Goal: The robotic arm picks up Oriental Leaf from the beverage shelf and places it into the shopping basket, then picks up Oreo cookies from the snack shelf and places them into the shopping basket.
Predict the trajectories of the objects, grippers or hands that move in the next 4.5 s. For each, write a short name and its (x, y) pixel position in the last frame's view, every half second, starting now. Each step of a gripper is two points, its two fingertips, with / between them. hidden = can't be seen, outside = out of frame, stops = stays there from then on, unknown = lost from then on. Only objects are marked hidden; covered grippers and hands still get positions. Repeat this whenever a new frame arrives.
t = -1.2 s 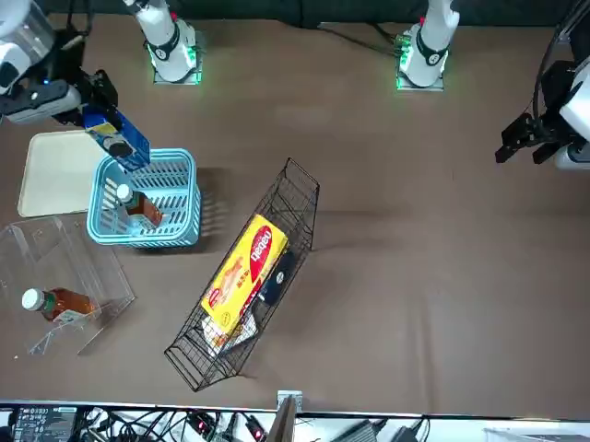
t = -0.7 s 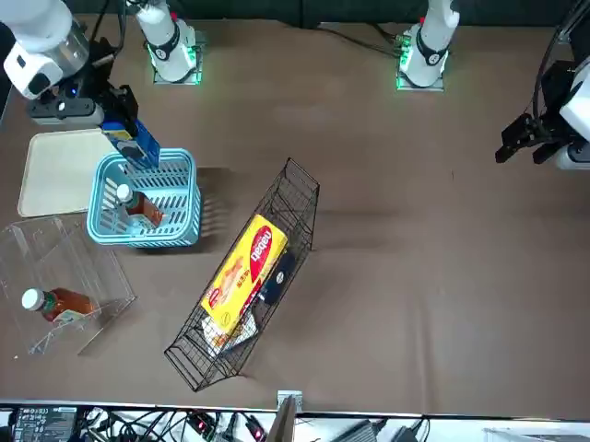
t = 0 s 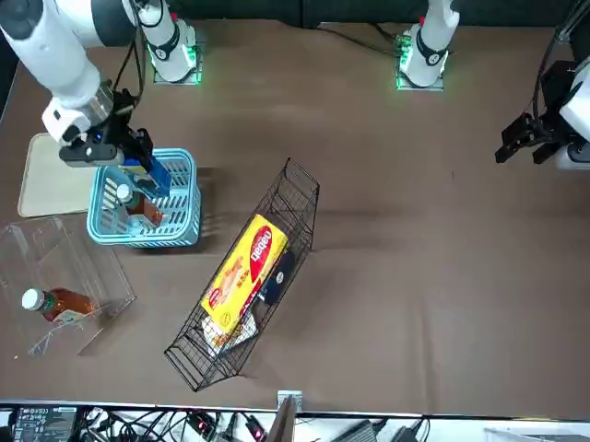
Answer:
blue Oreo cookie box: (147, 174) (157, 185) (167, 196) (170, 200) stops
left gripper: (150, 169)/(132, 169) (161, 183)/(143, 182) (172, 196)/(154, 195) (177, 202)/(157, 201) (177, 204)/(154, 203) (167, 198)/(142, 198) (149, 179)/(120, 180) (119, 157)/(85, 157) (94, 149)/(58, 148) (83, 148)/(46, 147)

